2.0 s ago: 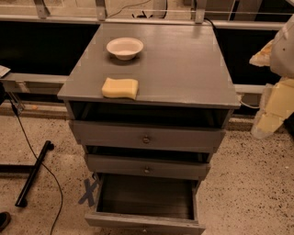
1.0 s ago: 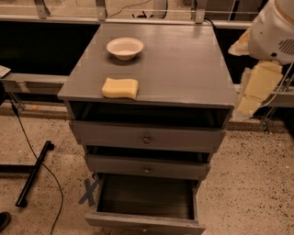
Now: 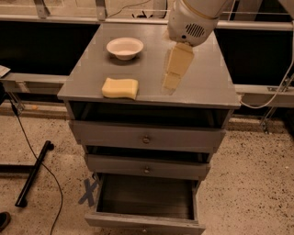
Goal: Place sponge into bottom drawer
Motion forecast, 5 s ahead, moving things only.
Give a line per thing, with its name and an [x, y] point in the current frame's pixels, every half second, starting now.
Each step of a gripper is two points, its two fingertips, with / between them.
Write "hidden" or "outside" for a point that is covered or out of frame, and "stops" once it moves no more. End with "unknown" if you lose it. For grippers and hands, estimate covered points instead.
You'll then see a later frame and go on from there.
yellow sponge: [120, 89] [120, 89] [120, 89] [120, 89] [120, 89] [120, 91] [119, 93] [124, 89] [132, 86] [136, 86] [144, 94]
robot gripper: [167, 93]/[163, 38] [149, 96]/[148, 46] [131, 100]/[133, 54] [121, 103]/[125, 62] [115, 106]/[120, 68] [117, 105]/[121, 77] [119, 103]/[121, 85] [123, 100]/[126, 82] [131, 97]/[134, 77] [136, 97]/[138, 77] [143, 105]/[146, 84]

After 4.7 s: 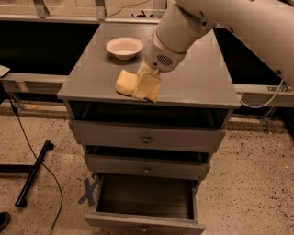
yellow sponge: [138, 86] [148, 98] [158, 110] [162, 114] [177, 126] [184, 134] [189, 140] [198, 147] [208, 156] [209, 157] [213, 159]
robot gripper: [137, 97]/[140, 77] [145, 109]/[149, 88] [153, 120]/[159, 99] [157, 124]/[163, 104] [174, 134]/[181, 118] [179, 141]/[186, 126] [185, 146]/[191, 133] [195, 153]/[200, 141] [205, 162]/[209, 150] [206, 165]/[211, 152] [209, 167]/[214, 153]

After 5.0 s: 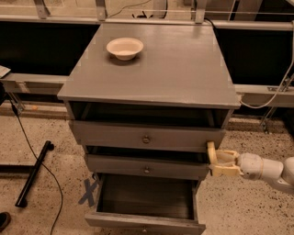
yellow sponge: [213, 159] [215, 164] [217, 171] [217, 181] [214, 187] [209, 192] [205, 194] [201, 194] [199, 196] [189, 202] [181, 204]
robot gripper: [209, 167]/[214, 153] [212, 173]/[216, 157] [214, 182]/[218, 165] [216, 192]/[219, 173] [214, 199]/[216, 180] [210, 204]/[212, 185] [206, 206]/[208, 187] [202, 207]/[205, 188] [200, 208]/[202, 189] [190, 213]/[192, 195] [182, 215]/[184, 197]

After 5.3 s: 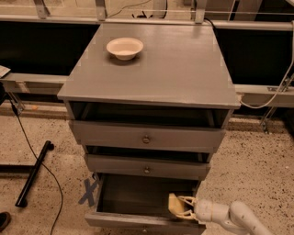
yellow sponge: [176, 205] [171, 204] [165, 202] [163, 199] [163, 196] [161, 197] [156, 206] stops
robot gripper: [177, 216]/[178, 198] [171, 215]/[173, 198] [166, 212]/[168, 196] [163, 210]/[166, 193] [163, 207]/[166, 190] [163, 207]/[168, 186] [163, 213]/[172, 179] [166, 215]/[175, 179] [170, 214]/[179, 179] [175, 206]/[183, 182] [180, 196]/[182, 190]

